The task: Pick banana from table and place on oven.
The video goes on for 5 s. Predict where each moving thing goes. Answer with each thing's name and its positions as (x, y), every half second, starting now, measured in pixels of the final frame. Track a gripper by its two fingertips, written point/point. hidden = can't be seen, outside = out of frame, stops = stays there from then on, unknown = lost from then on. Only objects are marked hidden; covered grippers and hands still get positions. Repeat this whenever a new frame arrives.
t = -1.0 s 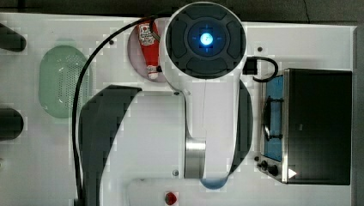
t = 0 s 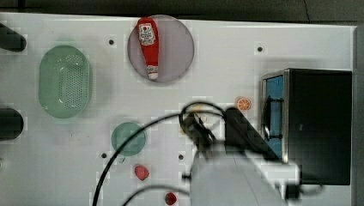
peeled toy banana: (193, 120) hidden hidden hidden hidden hidden hidden (206, 88) (226, 78) (279, 93) (311, 105)
gripper: (225, 155)/(198, 123) (208, 139)/(188, 117) (202, 131)/(185, 112) (200, 131)/(184, 114) (196, 137)/(184, 124) (193, 127)/(186, 120) (195, 124)/(188, 117) (205, 117)/(195, 105) (225, 106)/(215, 92) (283, 121)/(275, 109) (331, 132)/(321, 123)

